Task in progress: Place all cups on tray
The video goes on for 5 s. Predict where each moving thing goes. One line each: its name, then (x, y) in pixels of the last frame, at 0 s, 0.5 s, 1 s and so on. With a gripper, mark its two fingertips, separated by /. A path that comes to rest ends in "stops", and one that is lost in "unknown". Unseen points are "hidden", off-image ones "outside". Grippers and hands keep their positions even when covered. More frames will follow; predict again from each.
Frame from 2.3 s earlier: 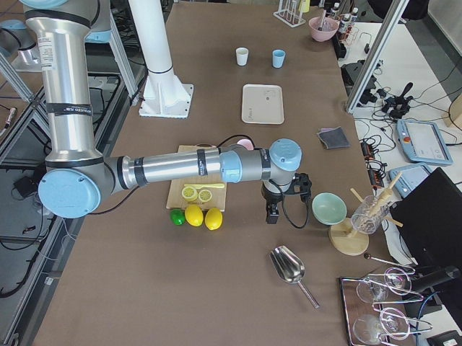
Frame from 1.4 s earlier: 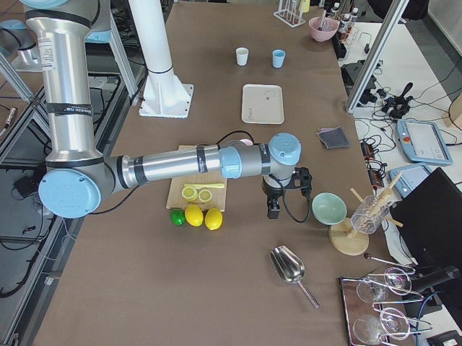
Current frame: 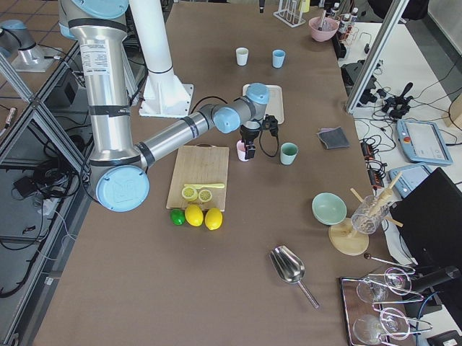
pink cup: (244, 150) (244, 150) (244, 150) (247, 138) (251, 122) (254, 107) stops
white cup: (242, 56) (242, 56) (242, 56) (242, 56) (242, 56) (242, 56) (242, 56) (246, 59) (250, 64) (252, 73) (254, 81)
robot's left gripper: (263, 5)/(261, 11) (261, 10)/(260, 16) (260, 11)/(260, 17) (253, 21)/(254, 27) (245, 34)/(245, 40) (240, 44)/(240, 50) (241, 49)/(241, 52) (245, 53)/(245, 53) (253, 62)/(253, 62) (255, 76)/(255, 76) (253, 79)/(255, 83)
robot's right gripper: (244, 142)/(248, 158) (244, 143)/(247, 157) (245, 149)/(246, 157) (248, 141)/(248, 142) (253, 116)/(253, 116) (254, 106)/(254, 107) (252, 107)/(252, 107) (253, 104)/(253, 110) (263, 101)/(261, 115) (275, 122)/(274, 138) (287, 142)/(287, 158)

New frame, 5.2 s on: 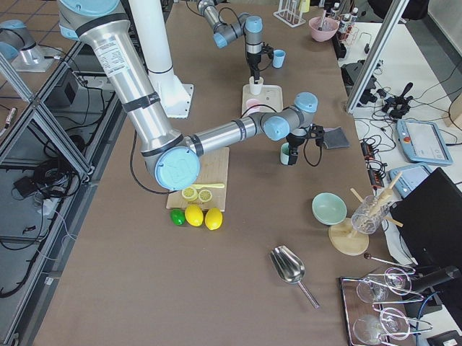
green cup: (289, 154) (288, 152) (286, 150) (280, 123) (274, 105) (269, 105) stops
blue cup: (278, 58) (278, 58) (278, 58) (278, 58) (278, 58) hidden hidden (283, 58) (279, 69) (274, 81) (274, 83)
robot's left gripper: (253, 77)/(255, 84) (257, 72)/(260, 80) (270, 49)/(271, 57) (278, 38)/(277, 45) (279, 38)/(280, 46) (280, 44)/(280, 51) (278, 50)/(278, 54) (280, 54)/(280, 54) (278, 65)/(278, 65) (272, 79)/(273, 79) (273, 69)/(276, 76)
robot's right gripper: (289, 147)/(289, 163) (288, 155)/(288, 168) (286, 154)/(286, 155) (284, 126)/(284, 127) (270, 106)/(270, 107) (264, 107)/(264, 108) (267, 97)/(266, 108) (276, 93)/(274, 108) (281, 103)/(279, 118) (280, 110)/(279, 125) (281, 109)/(279, 123)

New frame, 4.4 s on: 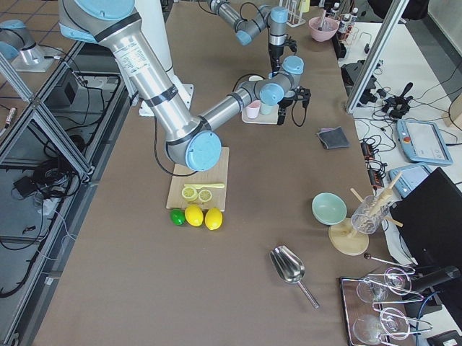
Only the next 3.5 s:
robot's left gripper: (273, 77)/(273, 77) (273, 74)/(275, 79) (274, 42)/(275, 51) (274, 11)/(271, 20) outside/(261, 3) outside/(256, 3) outside/(259, 4) outside/(261, 3)
robot's right gripper: (280, 110)/(279, 124) (280, 108)/(279, 123) (286, 117)/(285, 132) (290, 142)/(291, 160) (283, 172)/(287, 192) (279, 188)/(282, 209) (275, 191)/(278, 213) (269, 189)/(273, 211)

